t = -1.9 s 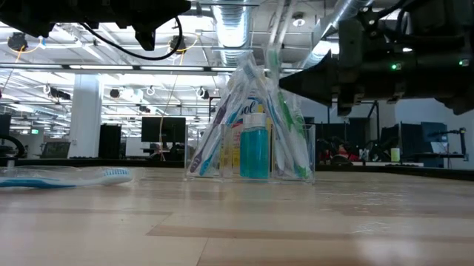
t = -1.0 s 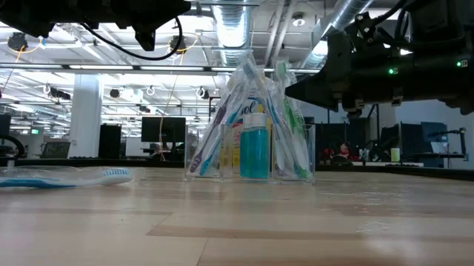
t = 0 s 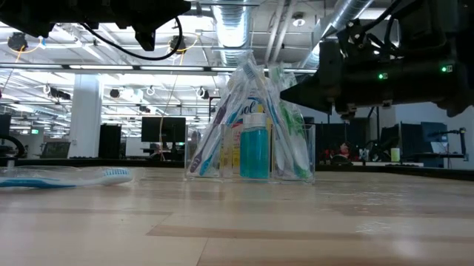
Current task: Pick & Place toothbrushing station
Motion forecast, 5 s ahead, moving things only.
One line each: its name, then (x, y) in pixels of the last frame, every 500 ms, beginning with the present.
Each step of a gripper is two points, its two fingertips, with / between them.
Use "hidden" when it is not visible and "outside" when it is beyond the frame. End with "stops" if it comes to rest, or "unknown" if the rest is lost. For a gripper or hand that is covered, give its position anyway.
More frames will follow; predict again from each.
robot's left gripper: (190, 3)/outside (190, 3)/outside (179, 50)/(176, 41) (127, 111)/(122, 102) (81, 143)/(69, 125) (76, 176)/(68, 165) (82, 180)/(74, 169) (100, 169)/(92, 159) (97, 173)/(91, 164) (91, 185)/(85, 177) (90, 189)/(86, 184)
robot's right gripper: (281, 98)/(281, 98) (289, 89)/(297, 92) (312, 39)/(323, 45) (320, 27)/(330, 31) (320, 32)/(330, 34) stops

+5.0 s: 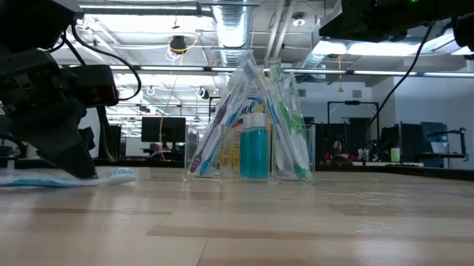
wrapped blue toothbrush: (64, 178) (64, 172) (102, 109) (140, 63) (166, 46) (182, 42) (195, 52) (208, 58) (220, 69) (224, 91) (210, 108)
robot's left gripper: (90, 189)/(86, 184) (91, 178)/(91, 177) (138, 94)/(138, 94) (175, 42)/(175, 41) (189, 21)/(189, 21) (200, 11)/(200, 11) (211, 24)/(211, 24) (214, 33)/(214, 33) (234, 43)/(234, 43) (240, 64)/(240, 64) (222, 83)/(222, 83)

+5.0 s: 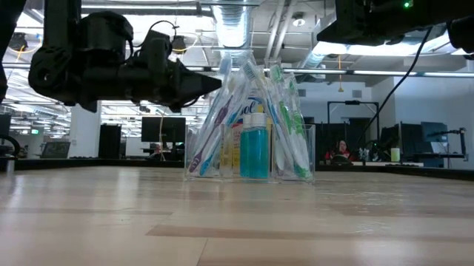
wrapped blue toothbrush: (210, 108) (203, 117) (202, 120) (202, 121) stops
robot's left gripper: (222, 83)/(222, 83) (208, 95)/(208, 95) (207, 101)/(207, 101) (206, 103)/(206, 102) (200, 105)/(200, 101) (176, 81)/(175, 76) (169, 77)/(168, 72) (164, 68)/(163, 63) (153, 64)/(152, 58) (152, 62)/(150, 57) (152, 70)/(151, 65)
robot's right gripper: (318, 39)/(326, 40) (318, 39)/(326, 40) (318, 39)/(326, 40) (318, 39)/(326, 40) (318, 40)/(326, 40) (318, 40)/(326, 41) (322, 34)/(330, 36) (347, 41)/(353, 46) (346, 35)/(351, 40) (358, 35)/(362, 41) (372, 27)/(373, 32)

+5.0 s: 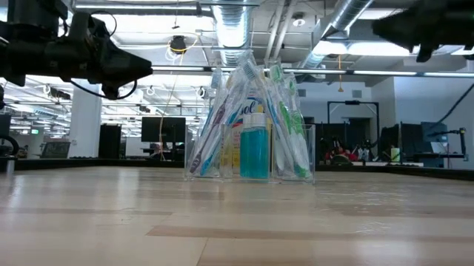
robot's left gripper: (152, 70)/(151, 65) (152, 70)/(151, 64) (151, 65)/(150, 60) (149, 61)/(148, 55) (146, 54)/(143, 49) (132, 47)/(129, 41) stops
robot's right gripper: (372, 27)/(373, 32) (358, 36)/(357, 41) (354, 55)/(354, 59) (365, 70)/(365, 74) (377, 65)/(376, 69) (390, 52)/(387, 56) (386, 63)/(385, 66) (379, 72)/(379, 75) (374, 82)/(377, 83) stops

